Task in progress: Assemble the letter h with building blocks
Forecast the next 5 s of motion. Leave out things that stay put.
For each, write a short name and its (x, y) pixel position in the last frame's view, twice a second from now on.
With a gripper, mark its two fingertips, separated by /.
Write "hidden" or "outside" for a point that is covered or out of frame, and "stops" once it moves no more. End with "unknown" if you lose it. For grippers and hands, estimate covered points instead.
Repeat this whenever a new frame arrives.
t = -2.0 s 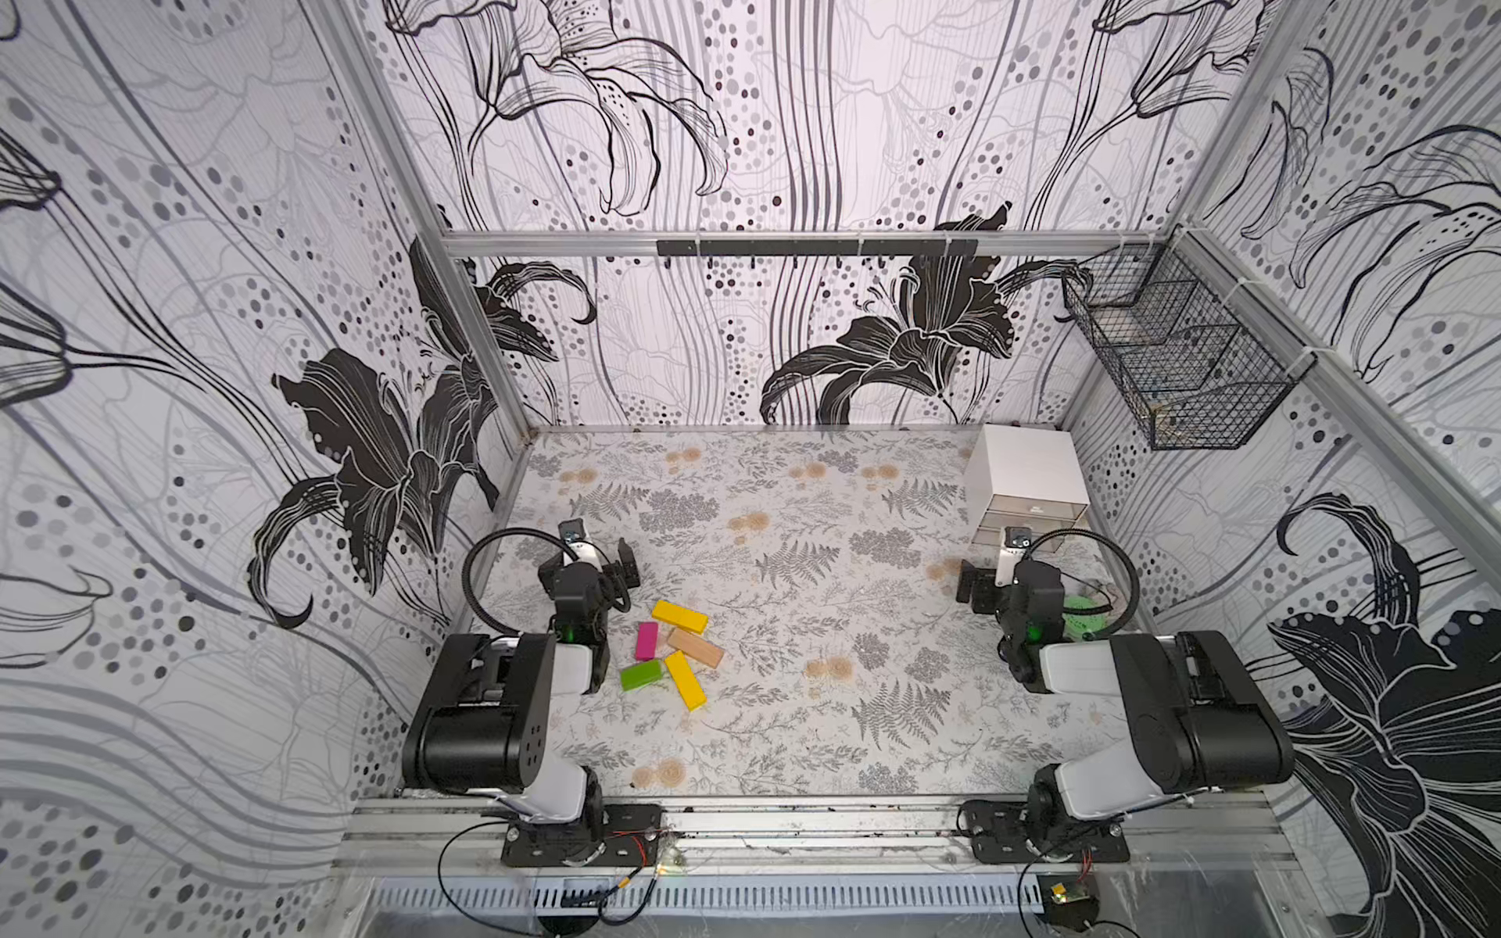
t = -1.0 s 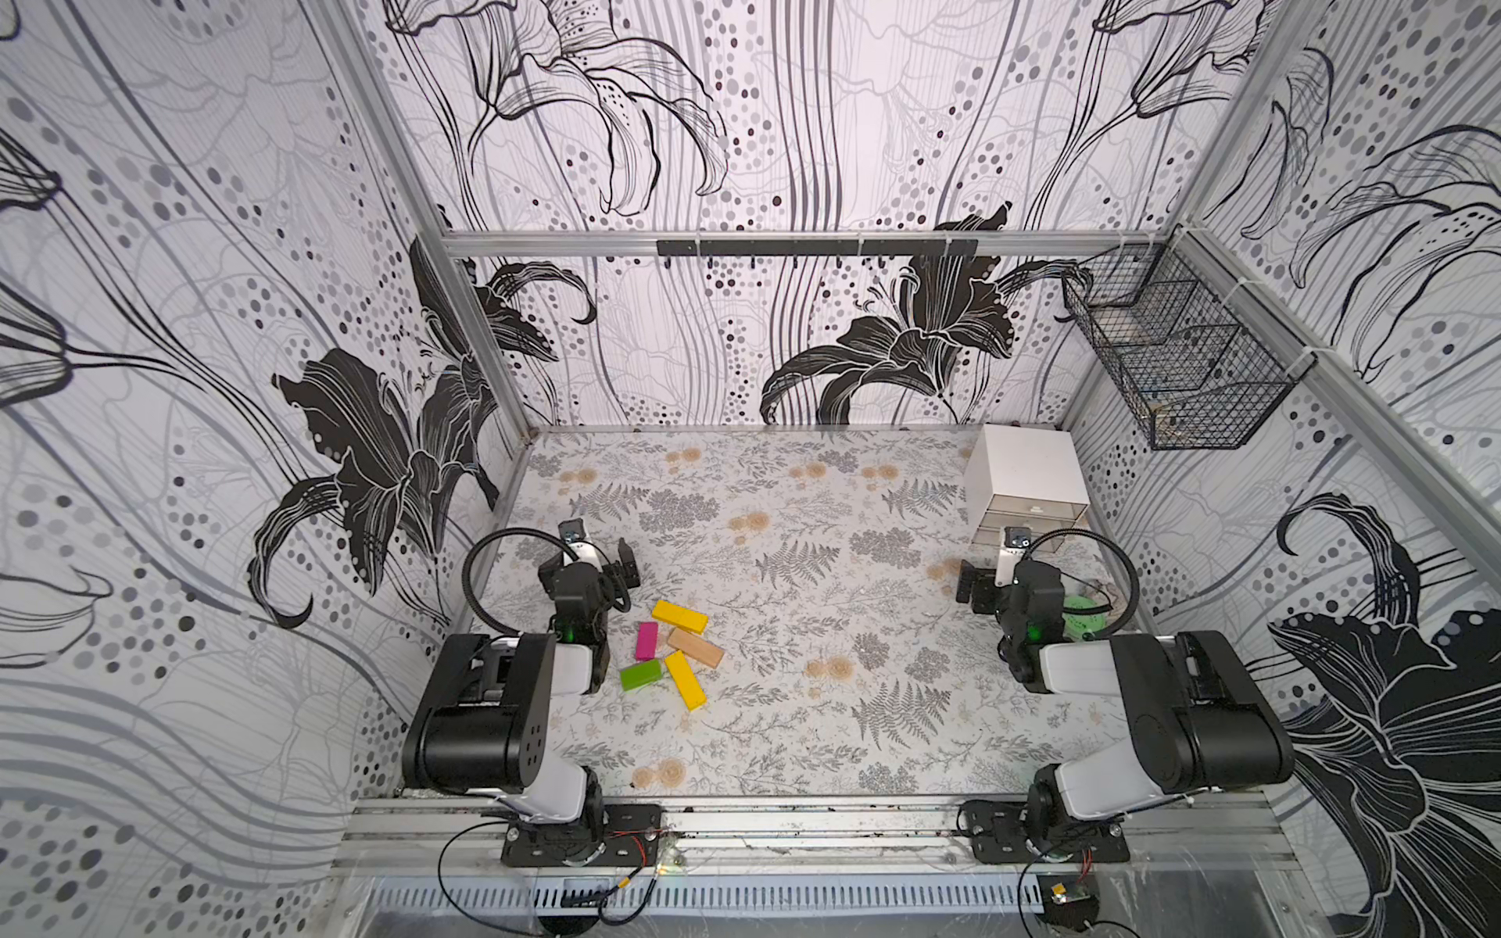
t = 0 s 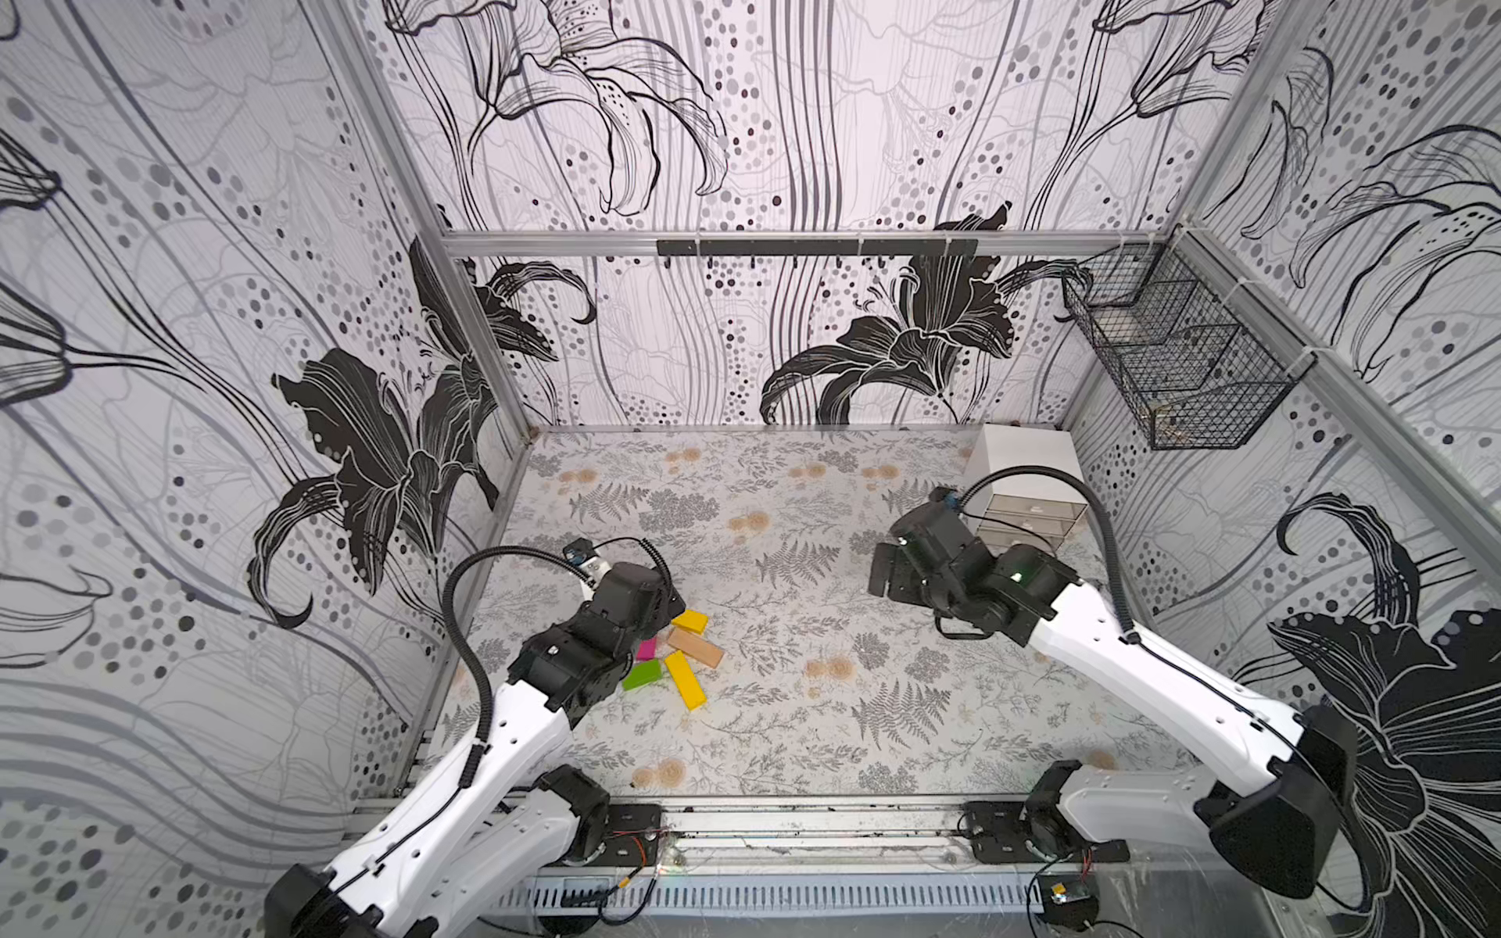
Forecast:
long yellow block: (680, 617) (680, 617) (681, 617) (684, 618) (704, 613) (765, 605) (813, 598) stops
robot's left gripper: (610, 613)/(664, 581) (606, 640)/(639, 606) (593, 670)/(612, 638) (598, 677)/(617, 646) (600, 677)/(617, 650) (613, 664)/(631, 641) (630, 657)/(649, 634) (630, 659)/(648, 637) (620, 677)/(648, 646) (621, 674)/(646, 647) (627, 643)/(659, 618)
robot's right gripper: (871, 569)/(934, 580) (740, 592)/(783, 580) (674, 614)/(708, 592) (673, 623)/(704, 600) (692, 611)/(706, 602) (792, 569)/(809, 565) (811, 599)/(828, 597) (800, 607)/(817, 605) (794, 607)/(821, 604) (791, 571)/(827, 568) (803, 595)/(838, 590)

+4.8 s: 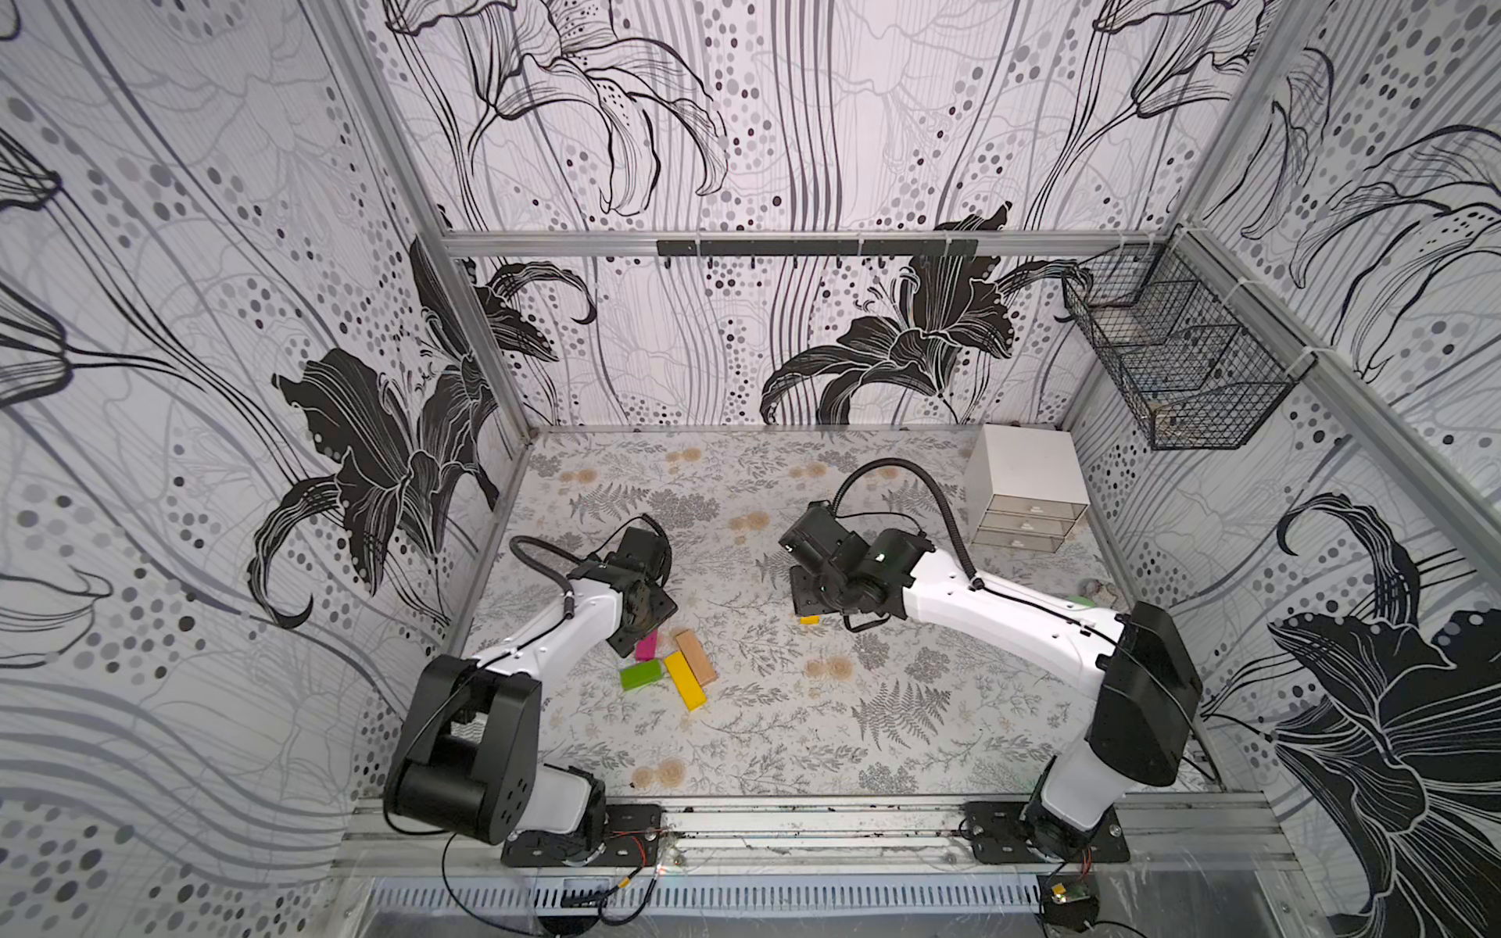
magenta block: (645, 640) (645, 640) (649, 639) (652, 638) hidden (840, 673) hidden hidden hidden hidden hidden
robot's left gripper: (628, 636)/(656, 611) (631, 640)/(657, 622) (638, 644)/(656, 632) (646, 606)/(659, 599) (823, 632)/(836, 639) (819, 630)/(868, 659) (632, 584)/(686, 554) (646, 595)/(695, 564) (652, 597)/(697, 569) (656, 602)/(700, 575) (659, 607)/(702, 580)
robot's right gripper: (797, 592)/(832, 587) (806, 589)/(840, 585) (816, 583)/(851, 581) (839, 589)/(875, 590) (927, 595)/(962, 610) (939, 633)/(981, 649) (836, 682)/(879, 662) (817, 686)/(854, 659) (819, 684)/(854, 662) (820, 689)/(853, 669) (823, 692)/(856, 674)

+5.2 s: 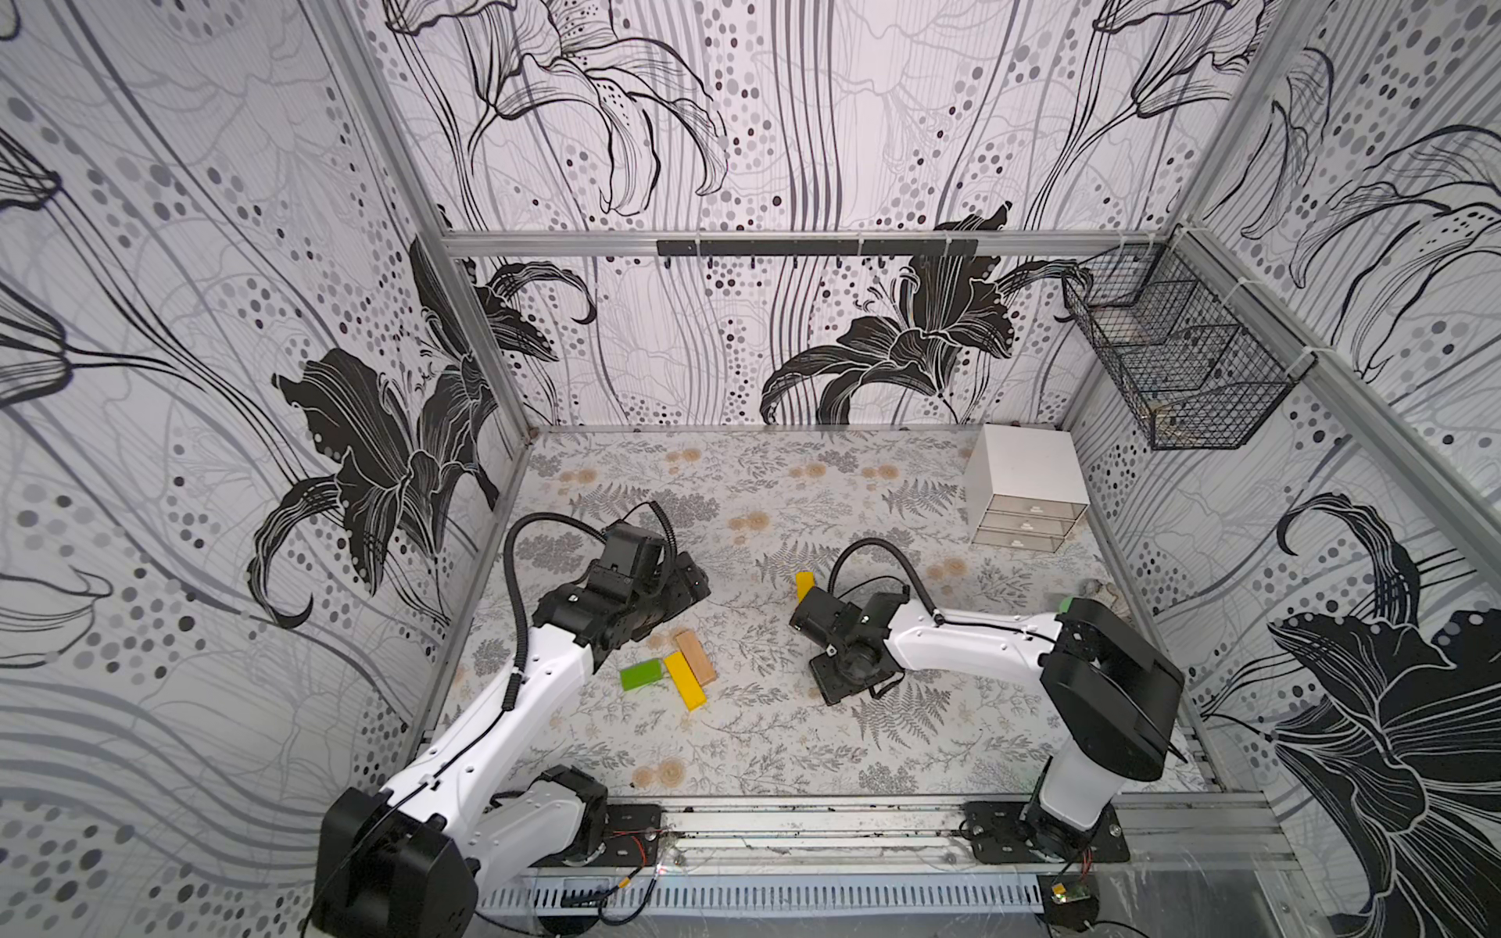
robot's right gripper: (825, 689)/(857, 674) (808, 664)/(843, 657) (804, 649)/(839, 647) (803, 644)/(839, 644) (802, 644)/(838, 644) (803, 642)/(838, 641) stops

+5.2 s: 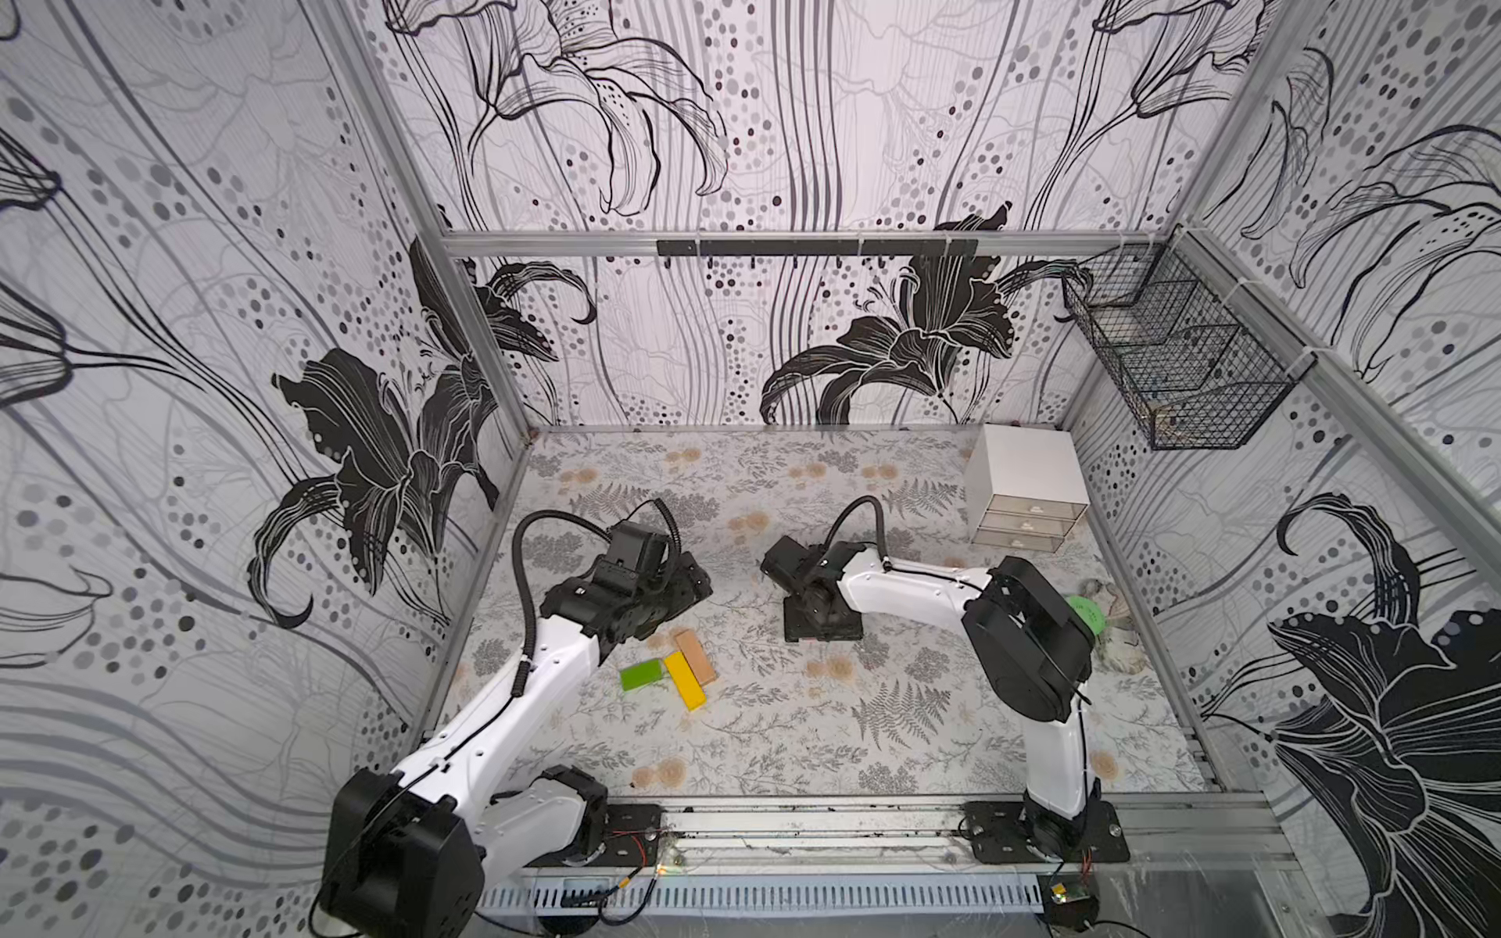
green block: (640, 673) (640, 673) (640, 673) (640, 673) (640, 673) (640, 673) (640, 673) (640, 673) (640, 673) (646, 660) (652, 645)
robot's left gripper: (665, 605)/(705, 578) (664, 605)/(705, 578) (651, 614)/(690, 585) (661, 610)/(680, 597) (665, 610)/(675, 602) (664, 609)/(675, 601) (662, 611)/(676, 600) (611, 638)/(643, 602) (590, 712)/(610, 664) (626, 690)/(635, 666) (601, 648)/(620, 606)
robot's right gripper: (798, 632)/(841, 631) (809, 639)/(860, 633) (803, 620)/(844, 611) (846, 667)/(850, 667) (824, 654)/(827, 654) (818, 647)/(820, 647) (814, 644)/(816, 644) (704, 655)/(744, 638) (680, 659)/(716, 639) (689, 644)/(725, 628) (652, 657)/(687, 633)

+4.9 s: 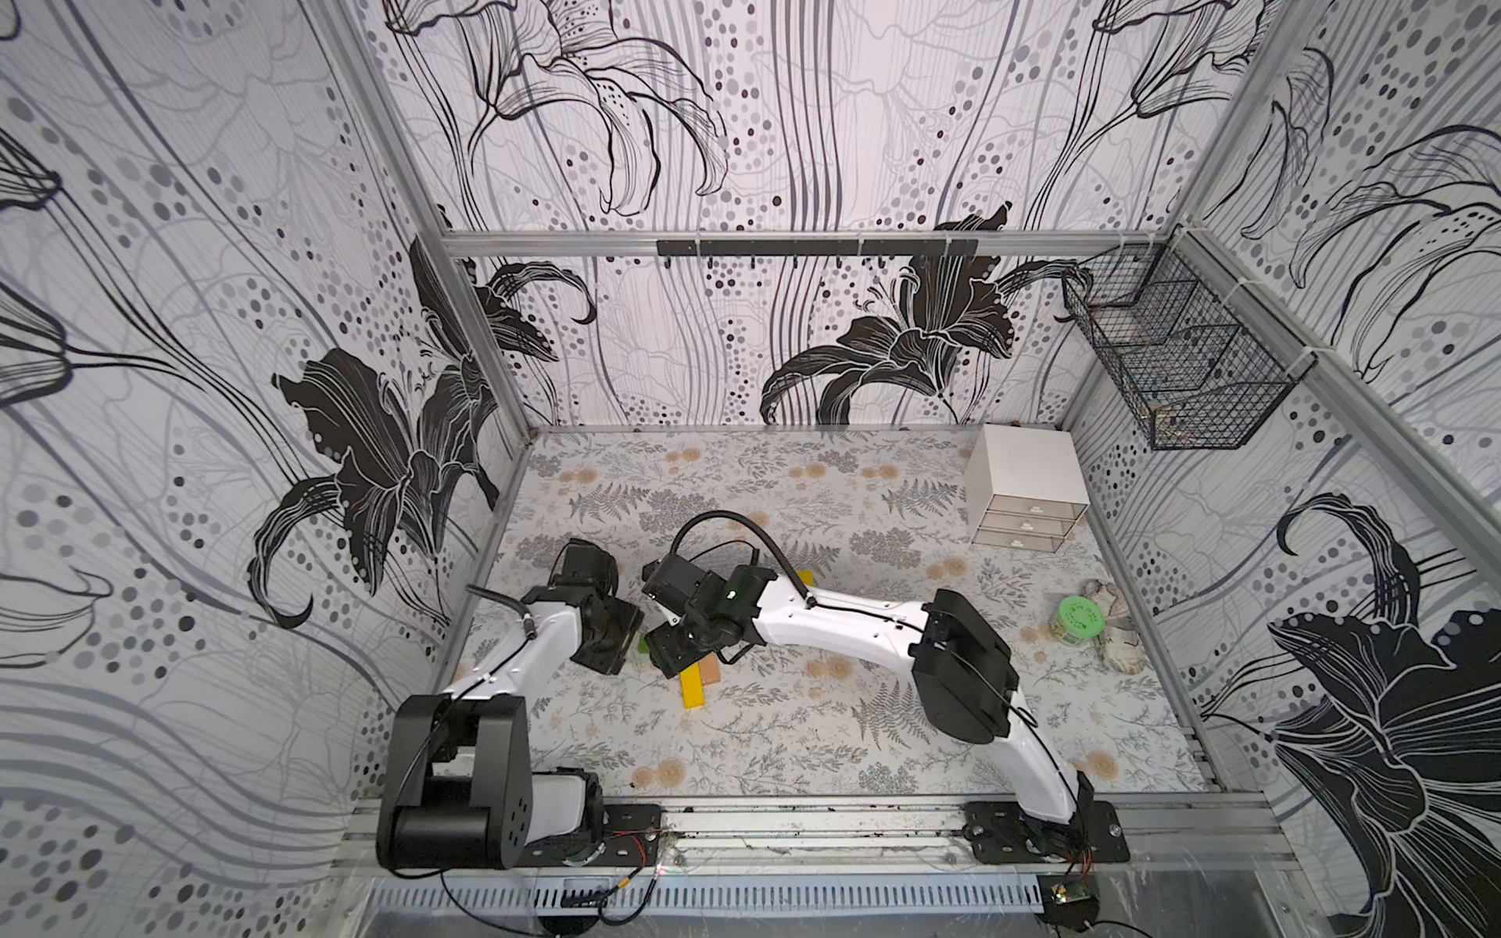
green block: (652, 645) hidden hidden hidden hidden (901, 648) (903, 652) (903, 652) hidden (894, 631) (891, 632)
robot's left gripper: (621, 656)/(634, 627) (574, 678)/(594, 634) (580, 680)/(597, 642) (582, 675)/(599, 641) (607, 648)/(624, 625) (634, 642)/(651, 623) stops
robot's right gripper: (654, 657)/(689, 635) (639, 650)/(670, 622) (644, 651)/(663, 633) (650, 637)/(664, 625) (835, 589)/(853, 587) (883, 636)/(914, 640) (885, 643)/(919, 647) (917, 664)/(929, 666) (886, 653)/(896, 653) (873, 630)/(916, 631) (880, 623)/(916, 628)

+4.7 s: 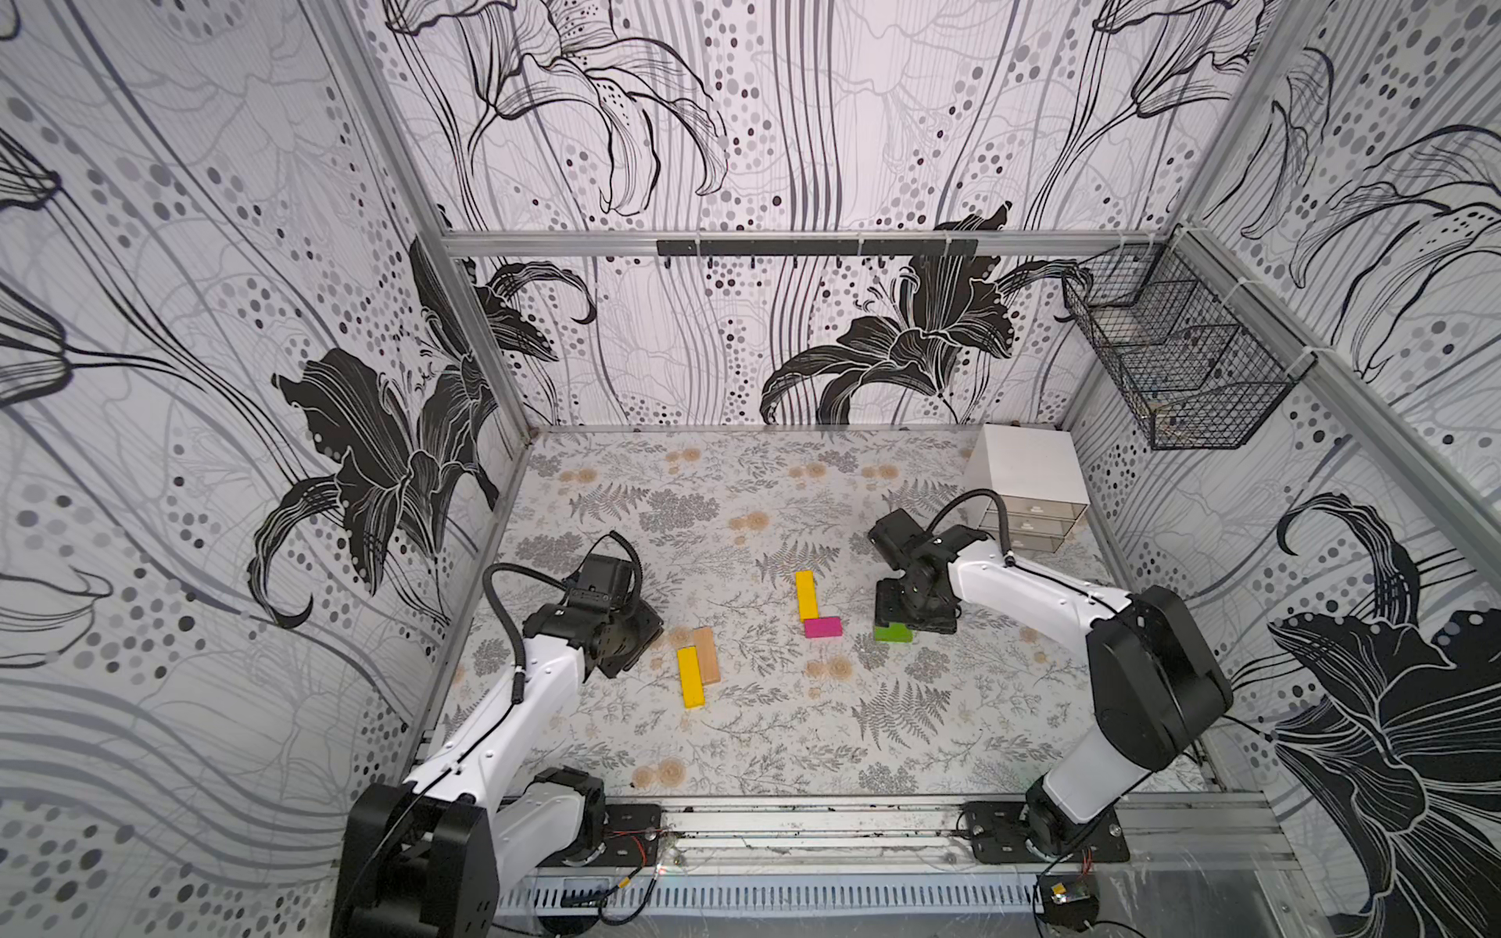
green block: (894, 631) (890, 632) (886, 633) (877, 631) (867, 630) stops
robot's right gripper: (883, 621)/(926, 625) (878, 623)/(911, 627) (872, 624)/(904, 629) (868, 624)/(898, 630) (858, 619)/(888, 624) (847, 618)/(877, 622) (844, 617)/(873, 620) (845, 617)/(875, 621) (843, 597)/(872, 600) (847, 598)/(853, 598) (844, 604)/(849, 604)

